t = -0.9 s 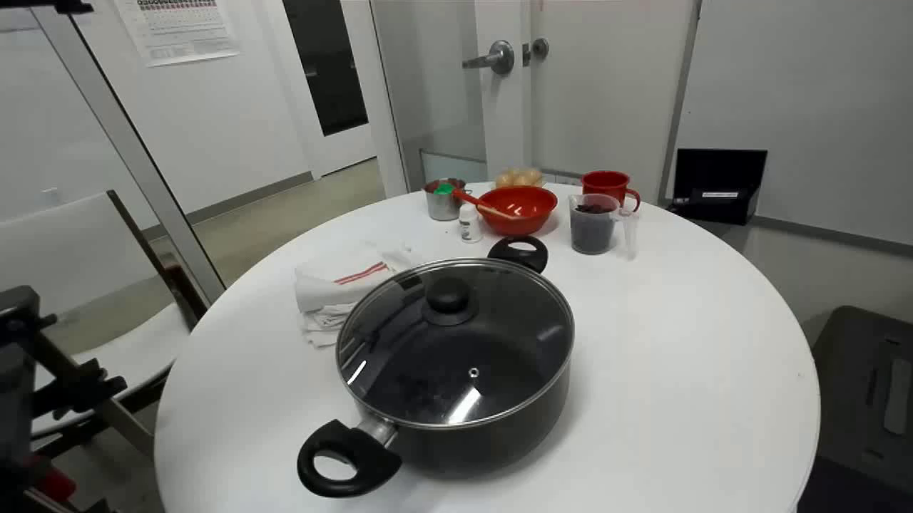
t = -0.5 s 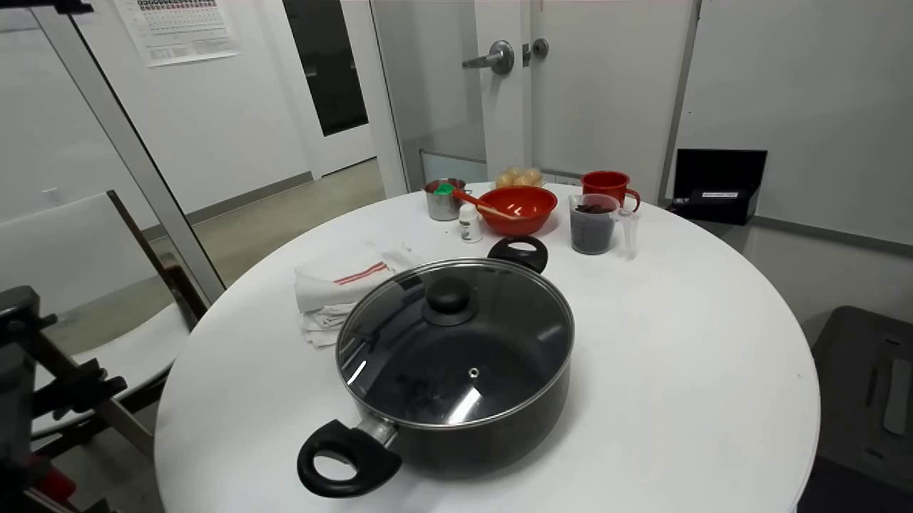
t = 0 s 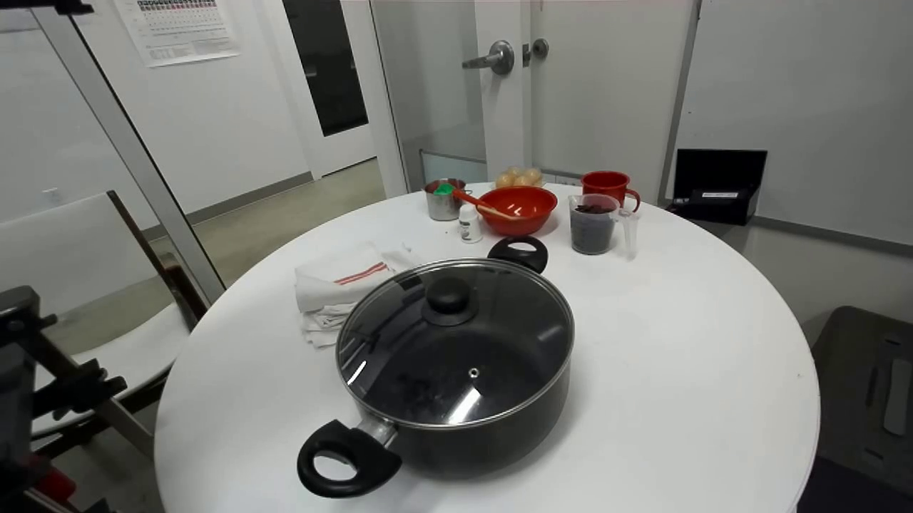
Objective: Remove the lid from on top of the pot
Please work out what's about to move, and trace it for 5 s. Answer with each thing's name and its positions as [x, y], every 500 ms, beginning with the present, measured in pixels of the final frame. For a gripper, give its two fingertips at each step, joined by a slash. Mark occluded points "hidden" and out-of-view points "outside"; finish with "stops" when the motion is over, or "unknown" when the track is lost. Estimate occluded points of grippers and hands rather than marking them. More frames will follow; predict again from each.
glass lid with black knob: [455, 342] [455, 342] [455, 342] [455, 342] [455, 342] [455, 342] [455, 342] [455, 342] [459, 338] [463, 337] [463, 322]
gripper: outside outside [278, 106]/[296, 89] [347, 190]/[366, 164] [366, 261]/[396, 224] [385, 301]/[423, 259] [409, 317]/[446, 275] [427, 324]/[463, 282] [446, 317]/[466, 292] [452, 314]/[470, 291] [455, 308]/[473, 284]

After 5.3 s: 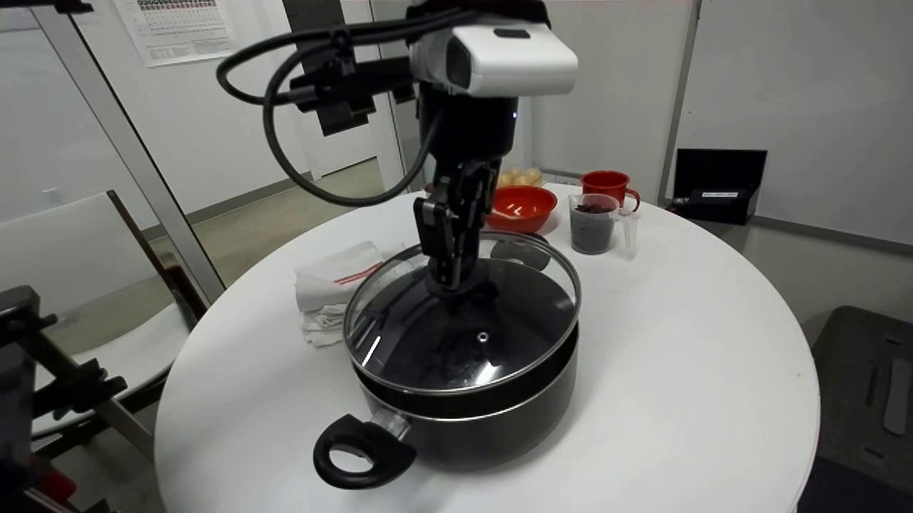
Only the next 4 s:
glass lid with black knob: [462, 312] [449, 256] [429, 217] [411, 199] [395, 215] [379, 230] [376, 249] [390, 266] [394, 274]
gripper: [449, 289]/[467, 265] [441, 228]/[451, 210] [426, 188]/[428, 179] [411, 157]/[406, 154] [391, 170]/[379, 167] [376, 198]/[358, 195] [389, 226]/[368, 222] [407, 245]/[387, 241] [411, 251]/[391, 247]

